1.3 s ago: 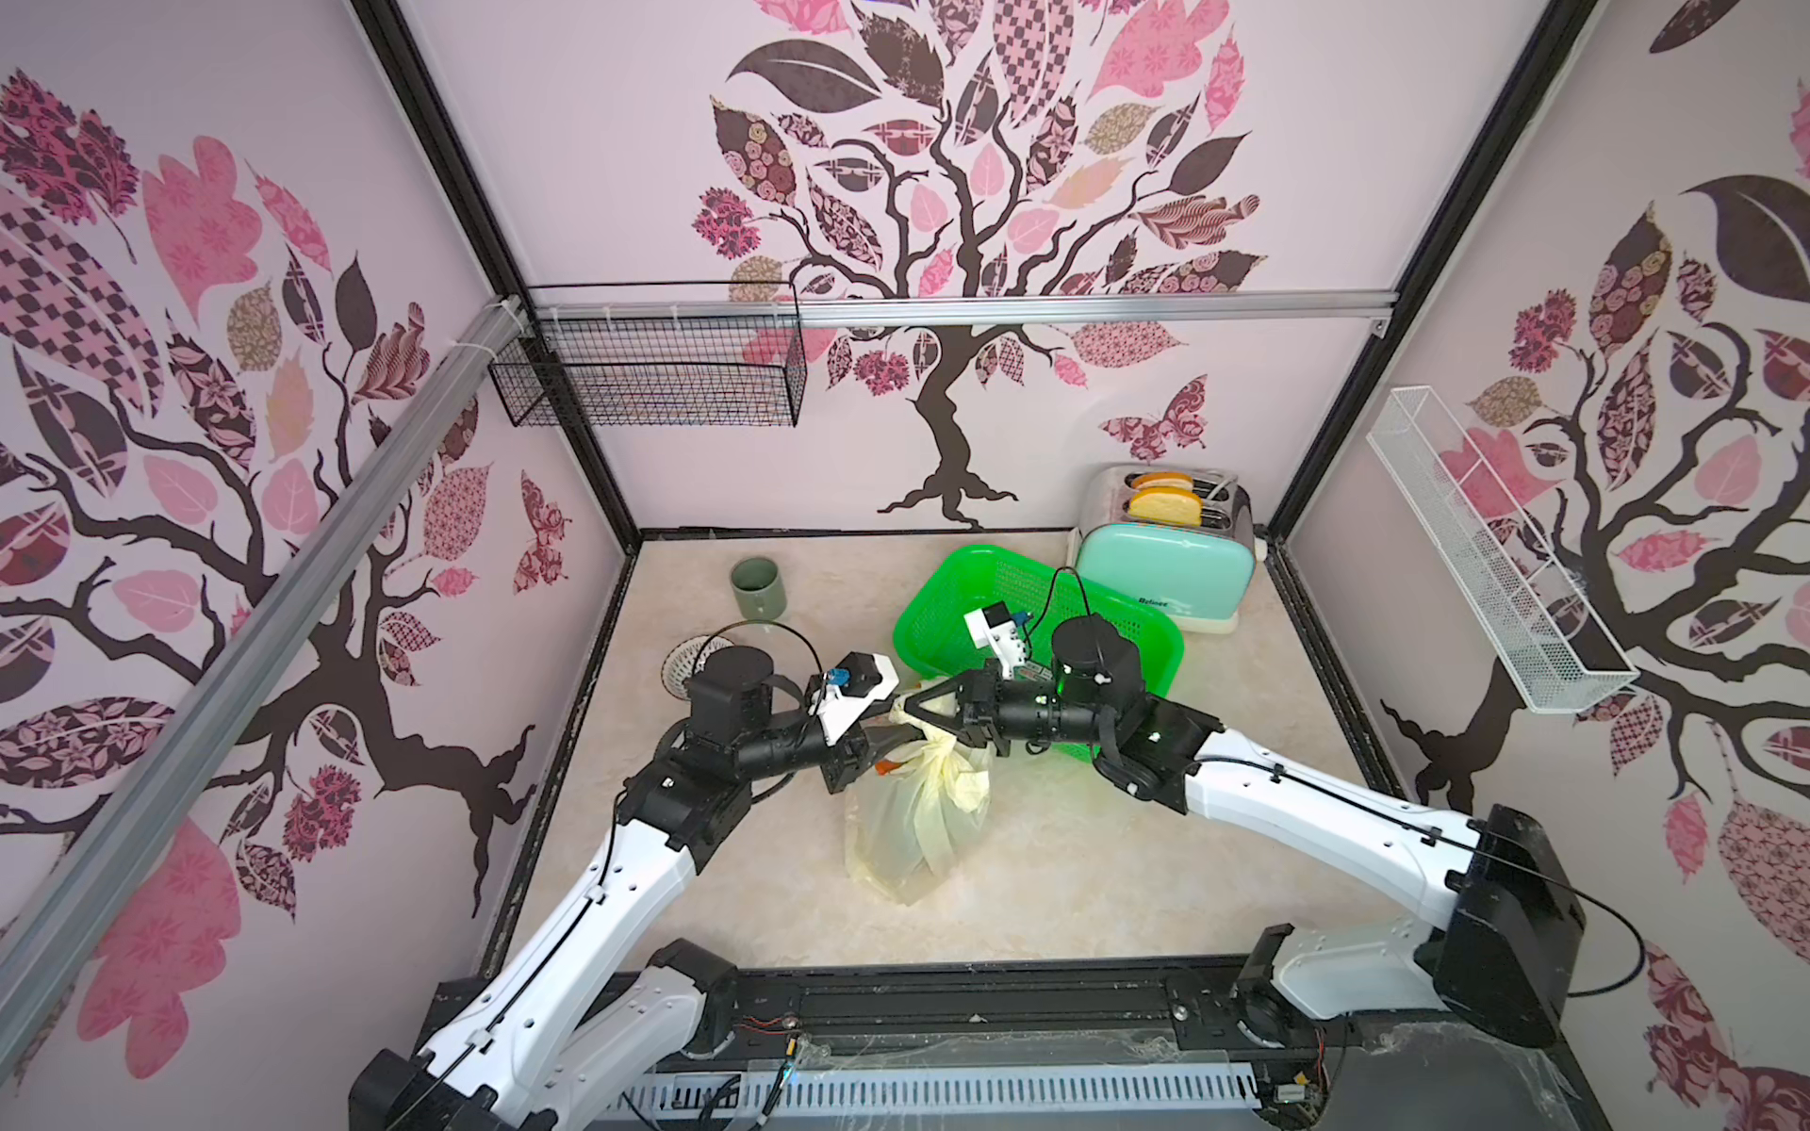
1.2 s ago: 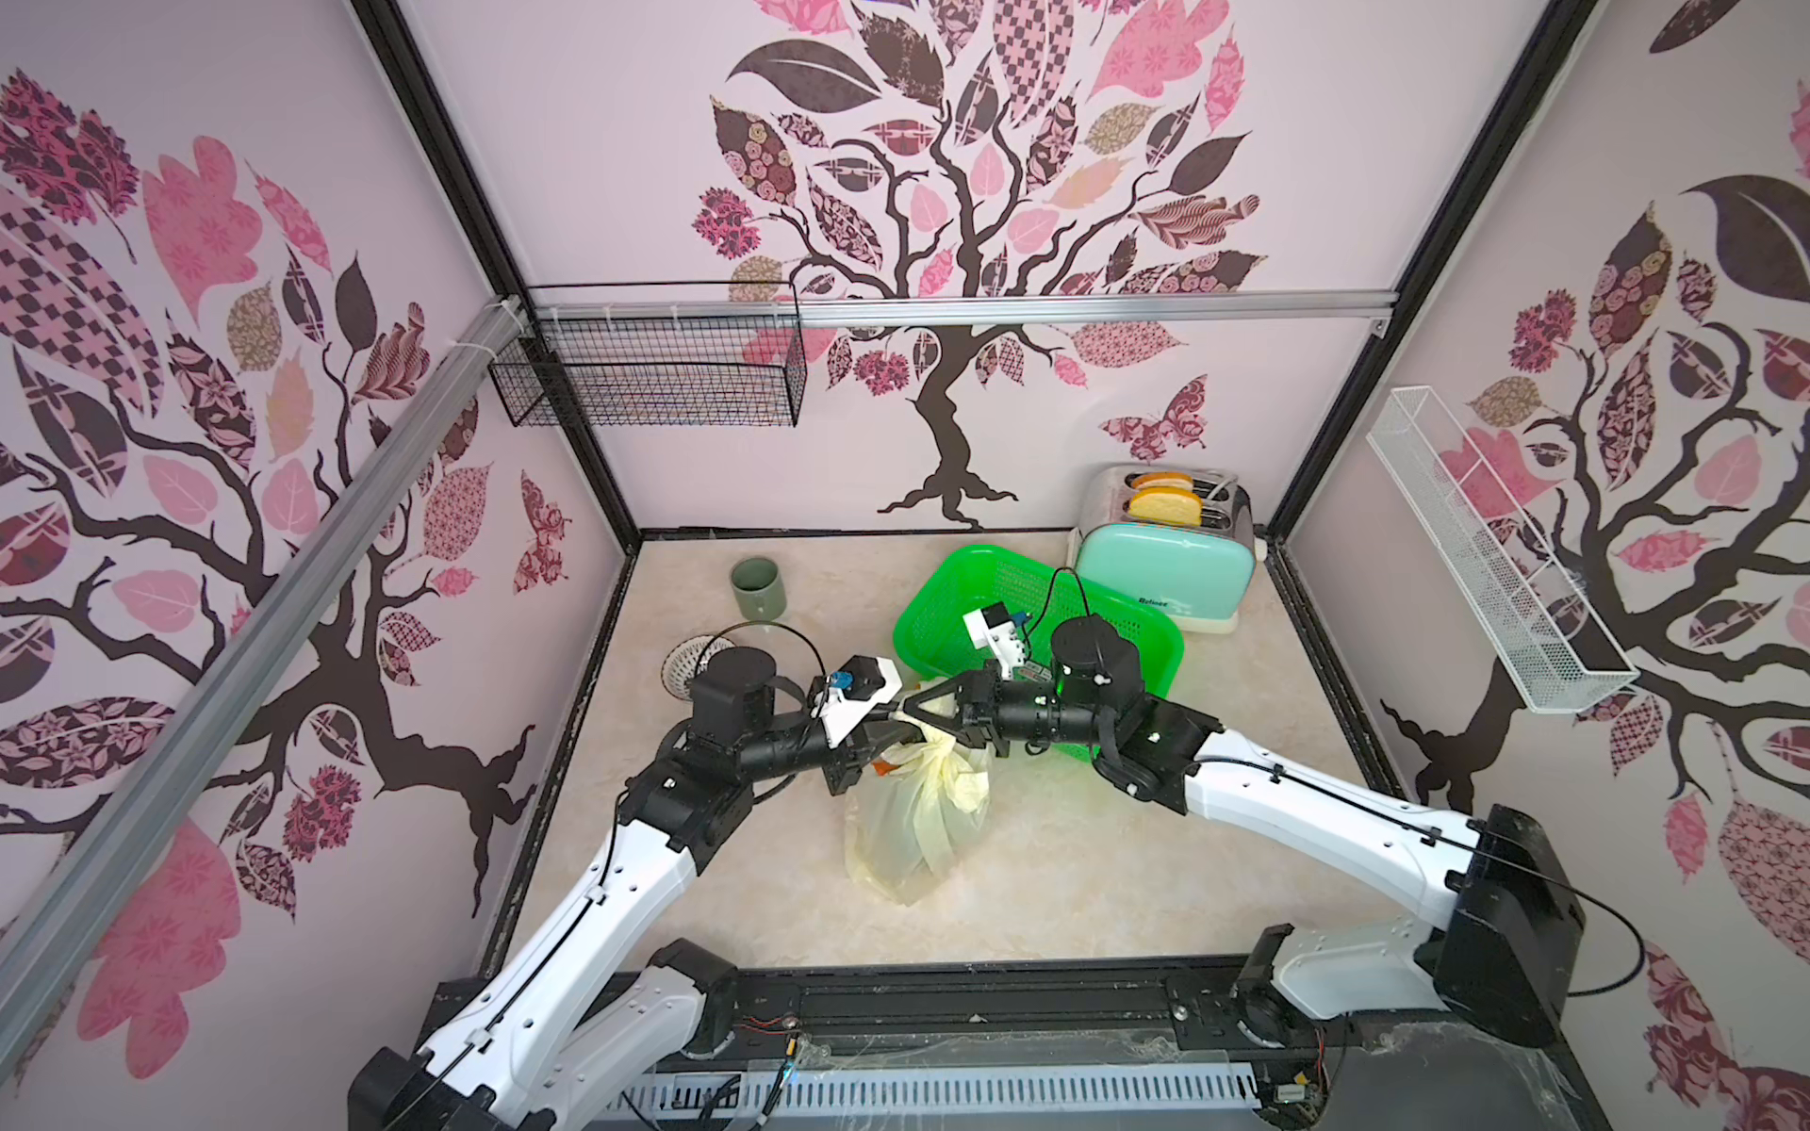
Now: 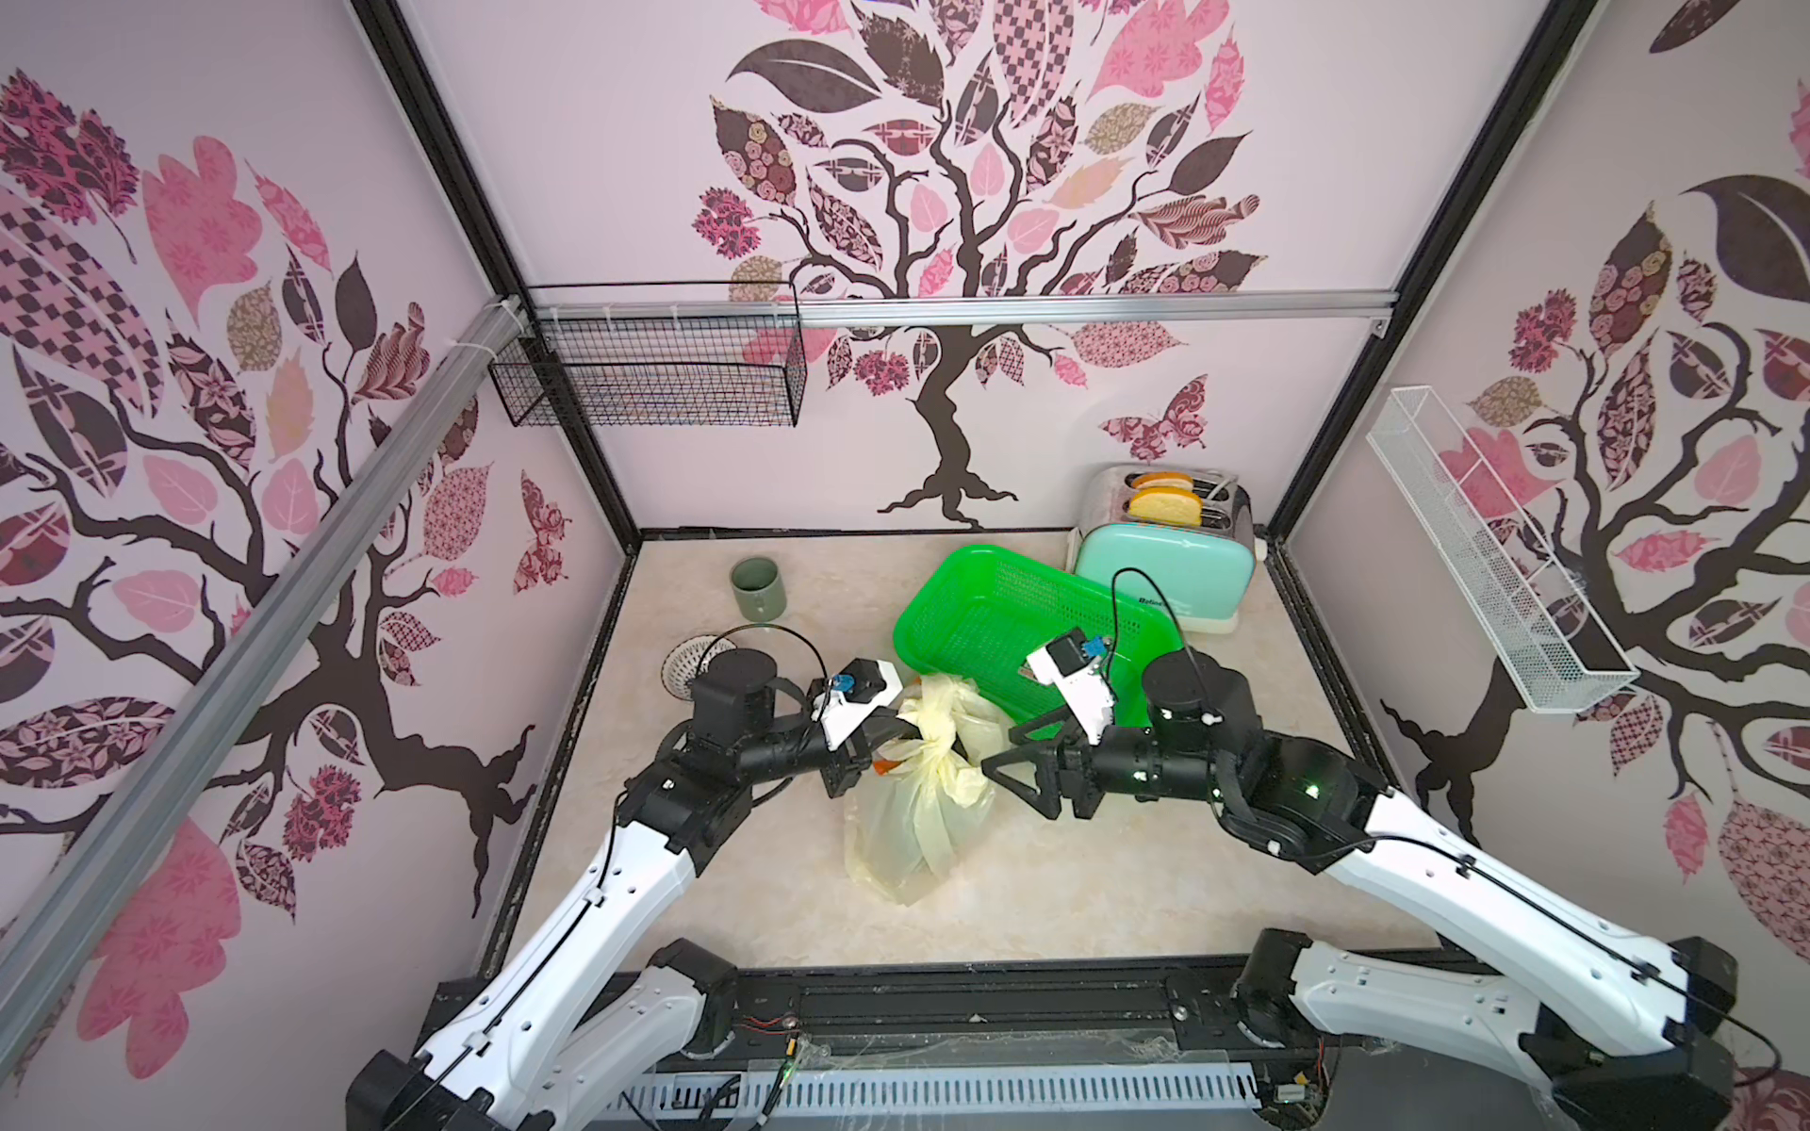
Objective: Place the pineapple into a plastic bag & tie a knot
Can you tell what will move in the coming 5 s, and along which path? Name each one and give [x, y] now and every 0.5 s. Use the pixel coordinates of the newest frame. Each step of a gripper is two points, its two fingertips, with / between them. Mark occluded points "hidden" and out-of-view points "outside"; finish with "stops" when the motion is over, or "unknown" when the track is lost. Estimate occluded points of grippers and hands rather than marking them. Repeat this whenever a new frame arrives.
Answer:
yellowish plastic bag with pineapple: [922, 792] [922, 791] [922, 789] [925, 787] [931, 784] [939, 787] [953, 789] [964, 787] [976, 784] [961, 789] [961, 789]
robot's left gripper: [913, 720]/[913, 720] [913, 719]/[913, 720] [914, 716]/[915, 716] [898, 690]/[898, 691] [863, 688]/[863, 689] [838, 715]/[839, 715] [835, 750]/[836, 750] [834, 754]/[834, 754] [816, 722]/[847, 729] [755, 718]/[826, 721] [630, 724]/[703, 690]
robot's right gripper: [983, 765]/[1008, 736] [954, 791]/[973, 761] [944, 780]/[951, 772] [981, 747]/[982, 747] [1024, 706]/[1024, 706] [1059, 732]/[1059, 732] [1091, 741]/[1091, 741] [1093, 746]/[1093, 746] [1100, 734]/[1111, 735] [1075, 728]/[1124, 728] [1184, 657]/[1257, 681]

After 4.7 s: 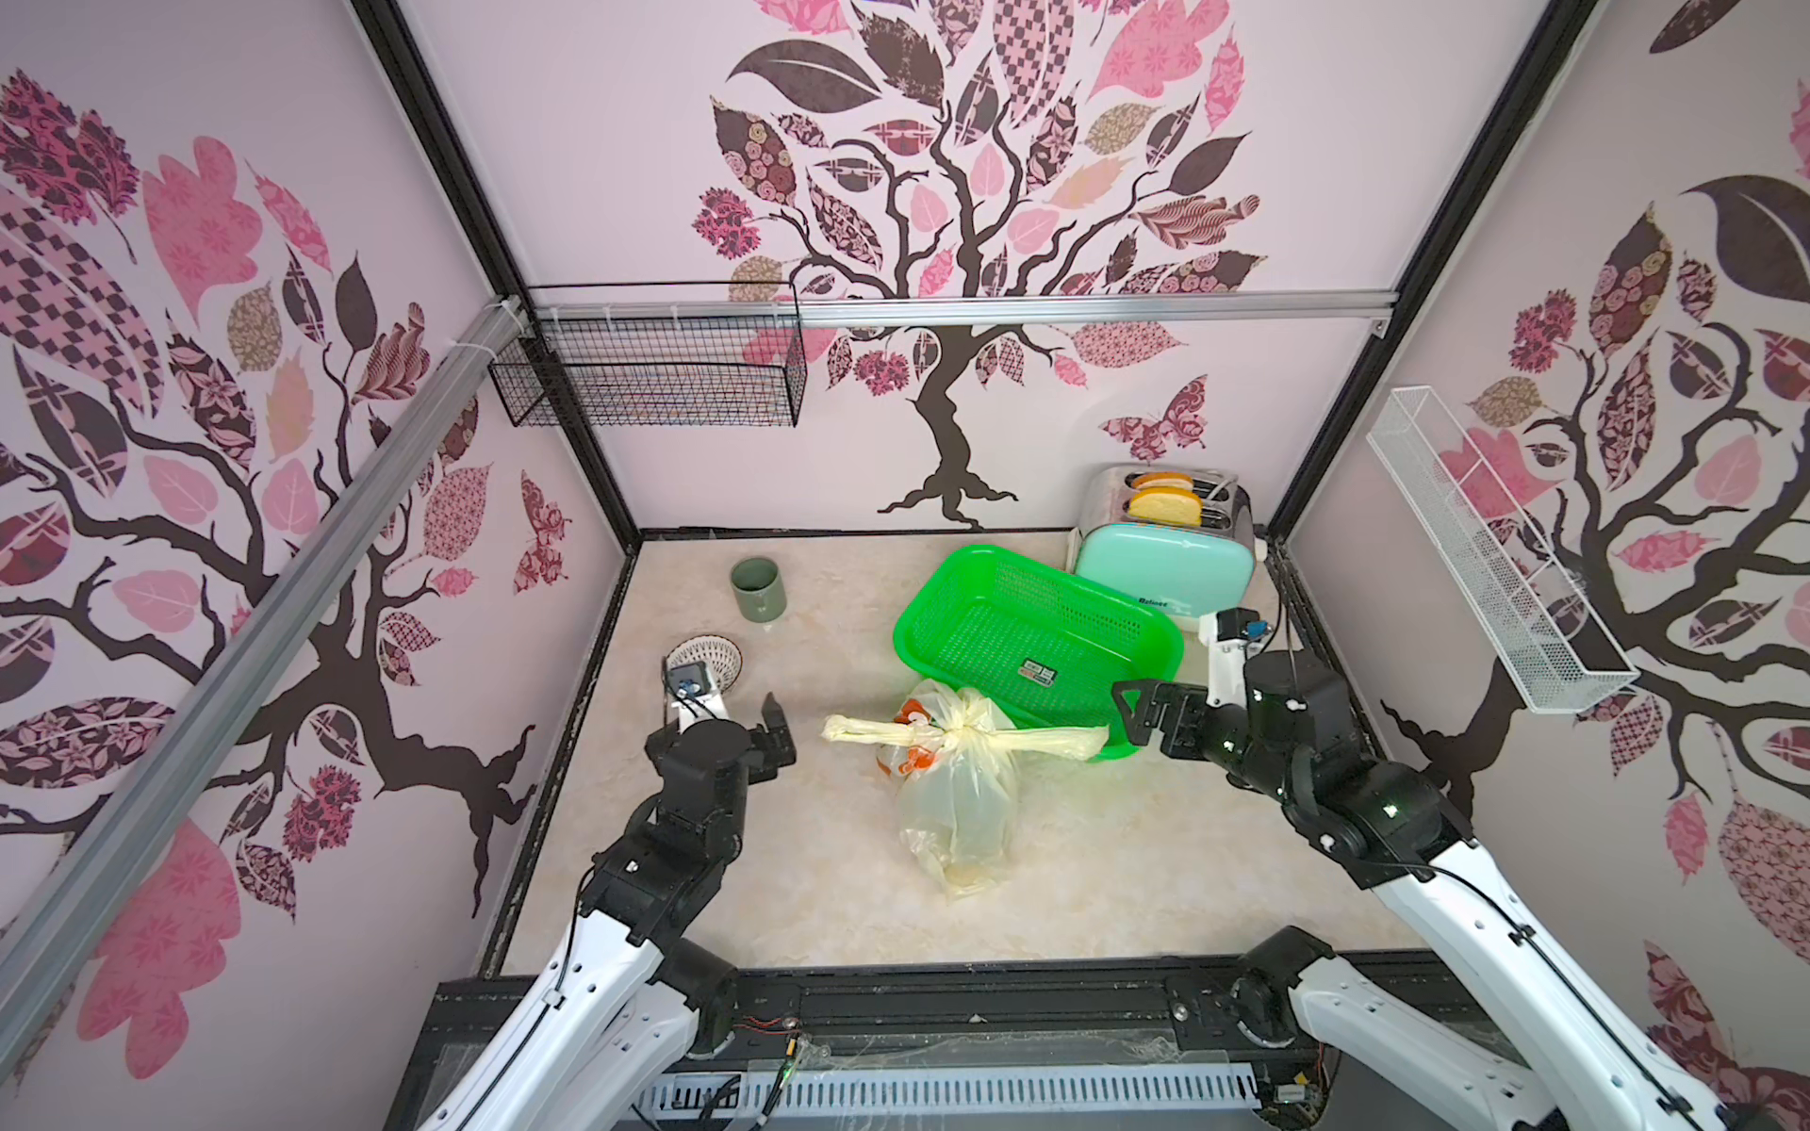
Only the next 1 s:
robot's left gripper: [693, 715]/[772, 697] [637, 723]/[705, 696] [694, 688]/[758, 678]
robot's right gripper: [1114, 687]/[1180, 694] [1183, 685]/[1251, 704] [1161, 680]/[1225, 689]

